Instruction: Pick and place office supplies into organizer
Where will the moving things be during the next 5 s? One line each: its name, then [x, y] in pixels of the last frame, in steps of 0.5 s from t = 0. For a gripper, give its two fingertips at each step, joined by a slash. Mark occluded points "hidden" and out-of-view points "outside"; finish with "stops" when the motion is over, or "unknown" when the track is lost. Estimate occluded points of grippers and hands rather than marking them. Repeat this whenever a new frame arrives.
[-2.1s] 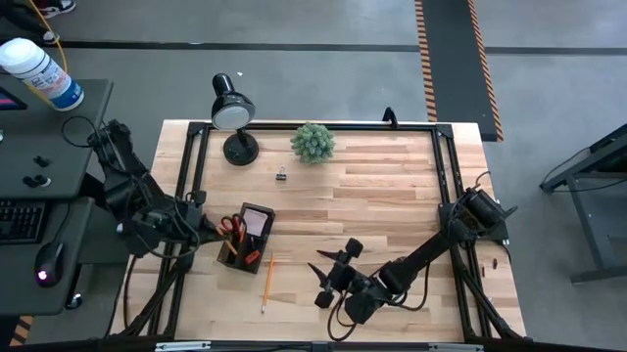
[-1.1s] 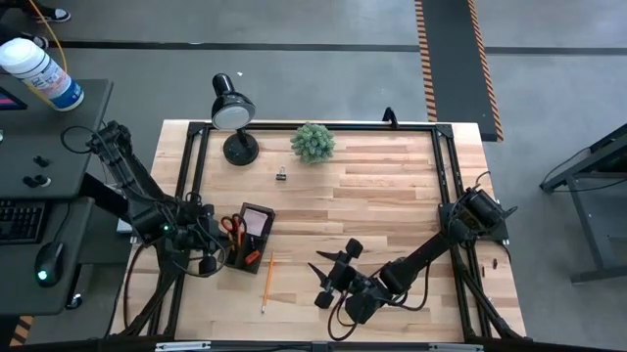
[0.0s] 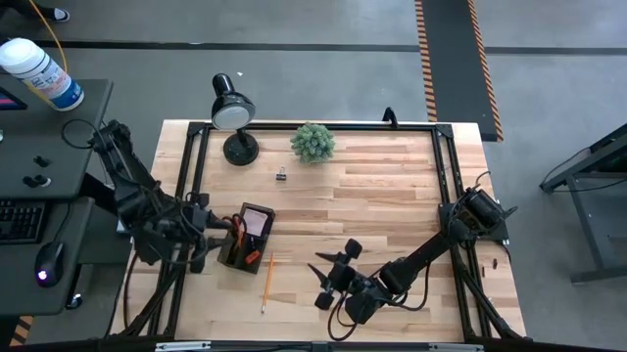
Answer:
robot's left gripper: [236, 229]/[236, 240] [247, 258]/[247, 265] [246, 303]/[244, 309] [258, 312]/[258, 317] [260, 319]/[261, 320] [261, 324]/[261, 324] [260, 323]/[260, 323] [262, 320]/[262, 320] [260, 319]/[260, 319] [260, 318]/[262, 319] [263, 314]/[268, 319]

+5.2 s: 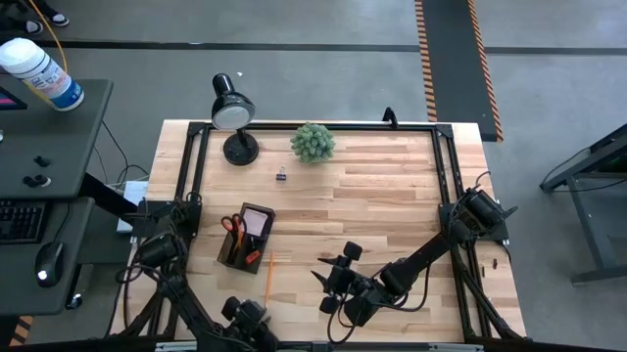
orange pencil: [268, 282] [269, 279] [270, 277] [270, 275] [270, 275] [270, 276] [278, 277] [285, 278] [289, 278] [291, 278] [290, 286]
robot's left gripper: [266, 310]/[271, 315] [268, 306]/[270, 308] [265, 307]/[268, 311] [263, 302]/[268, 306] [264, 302]/[269, 307] [267, 297]/[274, 303] [267, 297]/[273, 302] [271, 299]/[271, 299] [268, 296]/[268, 296] [267, 297]/[267, 297] [262, 304]/[262, 304]
robot's right gripper: [312, 270]/[317, 259] [312, 270]/[316, 259] [312, 271]/[316, 260] [312, 271]/[316, 261] [312, 272]/[316, 261] [312, 272]/[316, 261] [312, 271]/[316, 261] [313, 270]/[317, 260] [319, 270]/[323, 261] [315, 274]/[320, 264] [318, 302]/[320, 290]

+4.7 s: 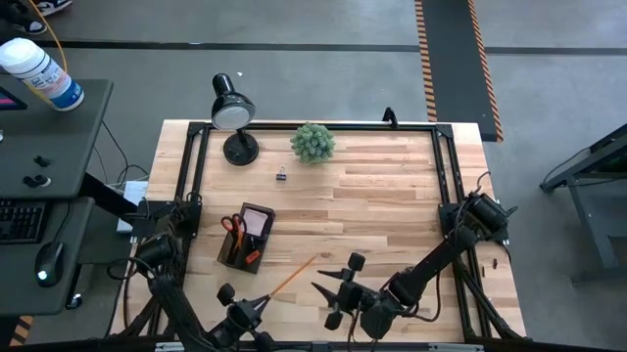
orange pencil: [291, 278] [289, 291] [288, 305] [287, 314] [286, 316] [285, 319] [284, 319] [280, 304] [272, 281] [251, 259] [236, 244]
robot's left gripper: [268, 297]/[268, 297] [259, 312]/[259, 312] [261, 324]/[261, 324] [261, 327]/[261, 327] [261, 328]/[261, 328] [261, 328]/[261, 328] [261, 327]/[262, 328] [257, 315]/[261, 324] [236, 314]/[240, 324] [237, 319]/[241, 329] [235, 322]/[239, 332]
robot's right gripper: [312, 282]/[316, 271] [326, 314]/[327, 301] [314, 317]/[315, 301] [305, 319]/[304, 303] [302, 321]/[300, 306] [302, 321]/[299, 310] [299, 314]/[299, 313] [297, 311]/[297, 309] [283, 277]/[283, 275] [254, 246]/[253, 245] [234, 234]/[234, 233]

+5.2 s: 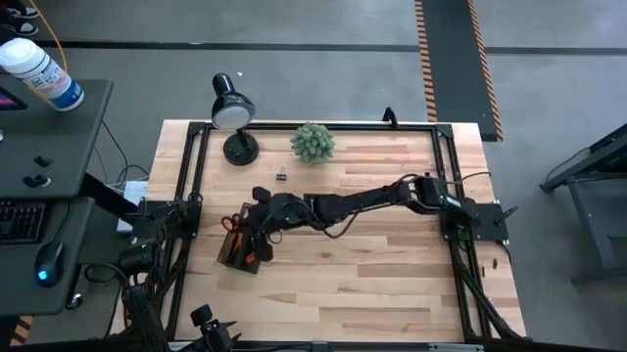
robot's left gripper: [235, 322]/[239, 332] [236, 323]/[240, 333] [238, 319]/[242, 329] [256, 303]/[260, 313] [259, 280]/[263, 289] [257, 259]/[262, 269] [249, 212]/[256, 221] [254, 191]/[262, 198] [283, 162]/[291, 168] [284, 169]/[292, 172] [286, 168]/[294, 171]
robot's right gripper: [233, 230]/[233, 229] [235, 234]/[235, 230] [251, 225]/[250, 218] [297, 208]/[296, 202] [302, 184]/[301, 179] [304, 191]/[302, 186] [311, 200]/[310, 196] [331, 188]/[331, 188] stops

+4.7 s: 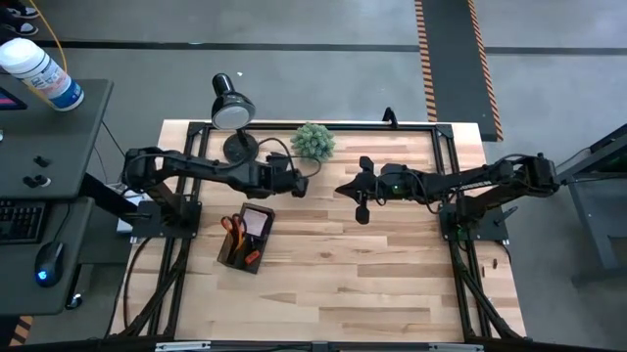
robot's left gripper: [282, 171]/[290, 173] [286, 167]/[294, 169] [281, 171]/[289, 173] [281, 169]/[289, 171] [282, 170]/[289, 172] [282, 171]/[289, 172] [285, 174]/[288, 174] [288, 181]/[288, 181] [289, 193]/[289, 193] [294, 213]/[294, 213] [287, 232]/[287, 232]

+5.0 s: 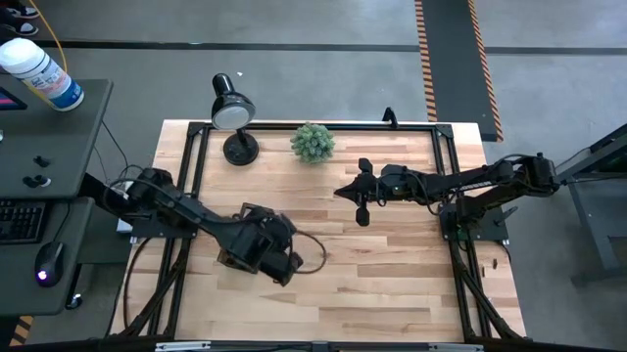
robot's left gripper: [287, 232]/[287, 232] [276, 247]/[276, 247] [257, 267]/[257, 267] [257, 268]/[257, 268] [253, 272]/[253, 272] [256, 266]/[256, 266] [250, 262]/[250, 262] [243, 255]/[243, 255] [244, 259]/[244, 259] [251, 255]/[248, 257] [277, 264]/[277, 264]
robot's right gripper: [334, 192]/[334, 192] [334, 211]/[334, 211] [334, 218]/[334, 218] stops

